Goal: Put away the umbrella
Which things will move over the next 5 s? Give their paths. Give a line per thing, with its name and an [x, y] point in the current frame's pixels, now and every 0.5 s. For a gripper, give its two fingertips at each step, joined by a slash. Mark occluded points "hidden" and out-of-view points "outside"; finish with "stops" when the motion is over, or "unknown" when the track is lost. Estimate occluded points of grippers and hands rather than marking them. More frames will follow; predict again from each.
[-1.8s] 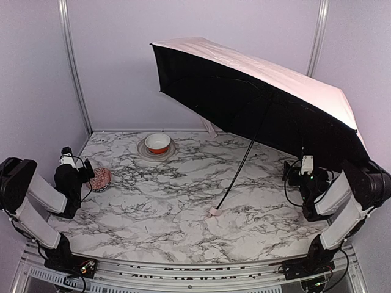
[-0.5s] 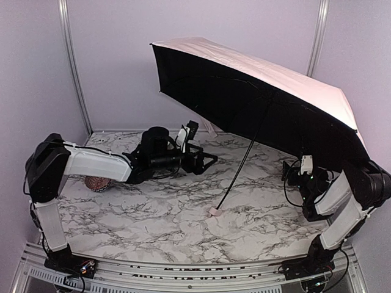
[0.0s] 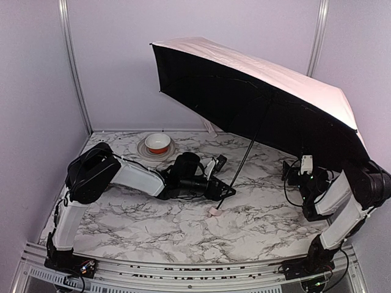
pink umbrella with black lining: [259, 106] [250, 101] [240, 96] [232, 94] [229, 93] [233, 90] [234, 82] [230, 73] [222, 75] stops
robot's left gripper: [228, 187]/[234, 192] [231, 188]/[232, 189] [218, 181]/[219, 181] [212, 181]/[213, 181] [213, 182]/[213, 182] [207, 176]/[216, 181] [214, 157]/[226, 165] [227, 162]/[227, 162] stops
robot's right gripper: [284, 162]/[305, 161] [284, 162]/[305, 161] [257, 130]/[274, 125] [231, 121]/[240, 122] [231, 110]/[235, 112] [232, 106]/[233, 107] [231, 89]/[231, 90] [227, 86]/[227, 86] [234, 74]/[235, 77] [229, 70]/[232, 78] [224, 77]/[225, 84]

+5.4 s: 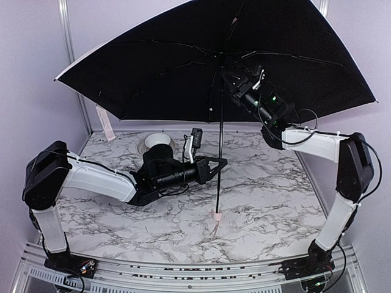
robot's right gripper: [222, 72]/[224, 79] [222, 71]/[223, 75] [222, 71]/[223, 74] [222, 73]/[222, 74] [222, 73]/[223, 75] [223, 74]/[224, 75] [224, 74]/[225, 77] [226, 73]/[228, 77] [227, 68]/[228, 71] stops

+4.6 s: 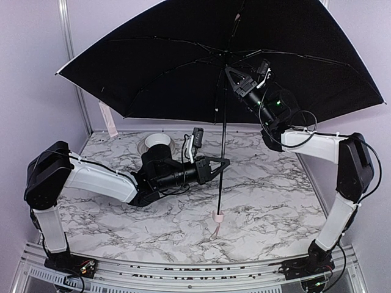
robot's right gripper: [226, 69]/[227, 71] [226, 70]/[226, 72] [226, 70]/[226, 72] [226, 72]/[226, 73] [225, 71]/[226, 73] [226, 71]/[226, 72] [228, 70]/[228, 71] [227, 82]/[228, 81] [224, 77]/[225, 78] [226, 70]/[227, 74] [226, 71]/[226, 76]

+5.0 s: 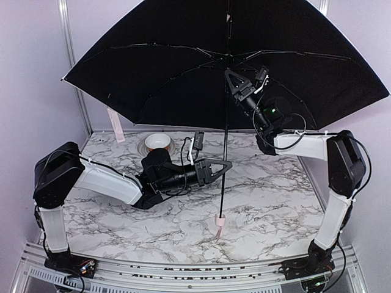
pink umbrella with black lining: [226, 75] [225, 76] [224, 76] [223, 76] [224, 75] [225, 77] [230, 90] [232, 95] [231, 99] [230, 102] [222, 83]
robot's left gripper: [231, 164]/[231, 164] [231, 165]/[231, 165] [230, 164]/[231, 164] [230, 164]/[230, 164] [230, 164]/[230, 164] [229, 167]/[229, 167] [228, 176]/[228, 176] [226, 181]/[227, 181] [223, 184]/[224, 184] [223, 186]/[223, 186] [224, 179]/[225, 179]
robot's right gripper: [226, 72]/[226, 76] [226, 75]/[226, 78] [225, 73]/[225, 74] [224, 73]/[224, 74] [225, 73]/[225, 74] [225, 77]/[226, 78] [227, 89]/[228, 90] [227, 95]/[229, 96] [225, 100]/[227, 100] [224, 103]/[226, 104] [223, 91]/[226, 92]

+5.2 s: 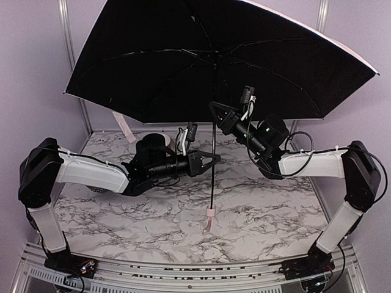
pink umbrella with black lining: [216, 72] [202, 72] [202, 73] [211, 77] [211, 87] [210, 82] [211, 79] [211, 80] [211, 81] [211, 83] [216, 92]
robot's left gripper: [219, 158]/[220, 158] [218, 151]/[219, 151] [216, 154]/[216, 154] [215, 150]/[220, 151] [214, 134]/[217, 134] [216, 134]/[217, 134] [221, 138]/[221, 138] [225, 142]/[225, 142] [227, 143]/[227, 143] [227, 144]/[227, 144] [223, 152]/[223, 152]
robot's right gripper: [212, 104]/[216, 104] [208, 93]/[213, 93] [202, 90]/[203, 90] [208, 95]/[209, 95] [203, 100]/[205, 100] [203, 99]/[207, 99] [218, 84]/[224, 82] [217, 82]/[218, 85] [214, 83]/[215, 85] [211, 85]/[212, 87] [217, 89]/[216, 96]

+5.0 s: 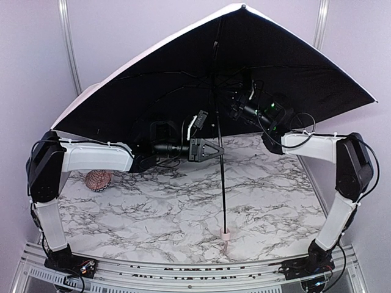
pink umbrella with black lining: [216, 92] [217, 93] [219, 93] [218, 94] [217, 99] [216, 101] [216, 102] [216, 110] [221, 125] [225, 125] [229, 125]
robot's left gripper: [223, 152]/[223, 152] [224, 151]/[224, 151] [226, 151]/[226, 151] [225, 147]/[225, 147] [223, 147]/[223, 147] [223, 146]/[223, 146] [222, 145]/[222, 145] [219, 150]/[220, 150] [221, 158]/[222, 158] [222, 156]/[223, 156] [215, 148]/[220, 151]
robot's right gripper: [217, 89]/[216, 95] [218, 88]/[217, 93] [219, 89]/[217, 95] [217, 92]/[216, 94] [216, 95]/[219, 99] [210, 101]/[221, 101] [212, 94]/[218, 94] [212, 102]/[216, 102] [216, 114]/[220, 114] [219, 113]/[223, 114] [230, 90]/[234, 91]

